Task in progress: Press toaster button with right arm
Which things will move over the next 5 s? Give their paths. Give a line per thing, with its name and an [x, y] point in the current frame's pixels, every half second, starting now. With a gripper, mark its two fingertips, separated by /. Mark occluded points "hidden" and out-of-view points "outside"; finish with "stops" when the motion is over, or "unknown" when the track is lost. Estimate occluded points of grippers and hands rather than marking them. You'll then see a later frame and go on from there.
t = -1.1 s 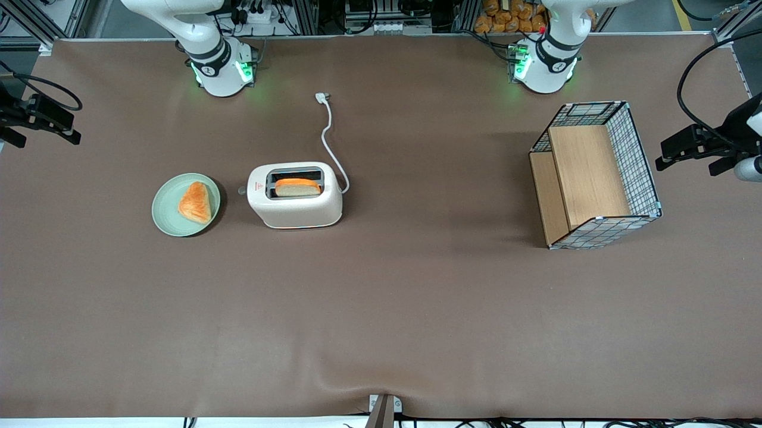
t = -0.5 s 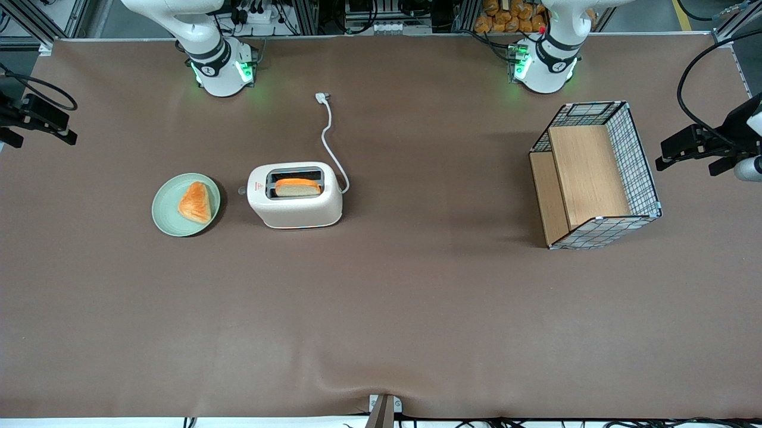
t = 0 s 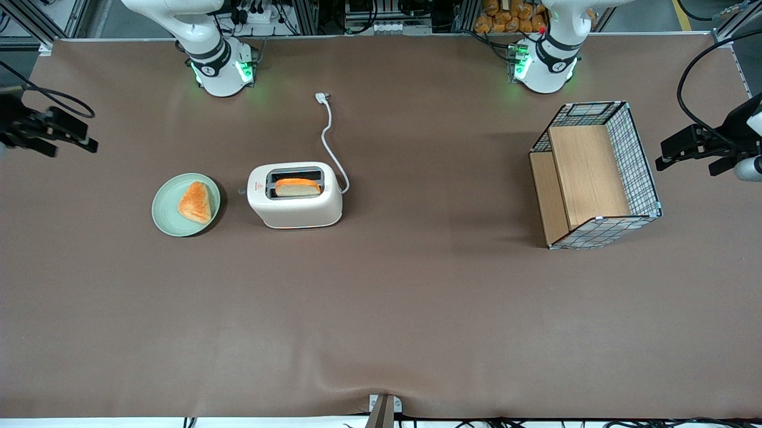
left gripper: [98, 144]/[95, 152] [129, 166]/[127, 174] [160, 182]/[157, 189] [182, 185]/[179, 192] [204, 186]/[202, 193] [226, 186]/[224, 192] [234, 187]/[233, 193] [243, 188]/[241, 194] stops

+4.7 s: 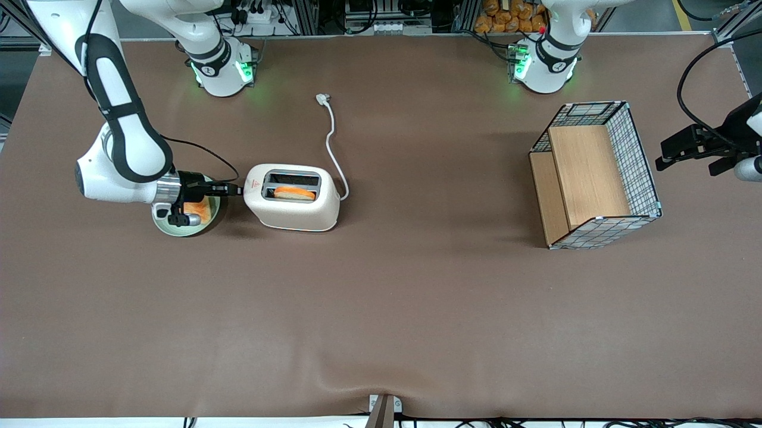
left gripper: [243, 188]/[243, 194] [243, 189]/[243, 195] [243, 190]/[243, 196] [224, 188]/[224, 194] [206, 185]/[205, 192] [181, 179]/[180, 186] [145, 156]/[143, 164] [123, 140]/[121, 149] [113, 135]/[110, 144] [105, 131]/[103, 140] [98, 125]/[95, 133]

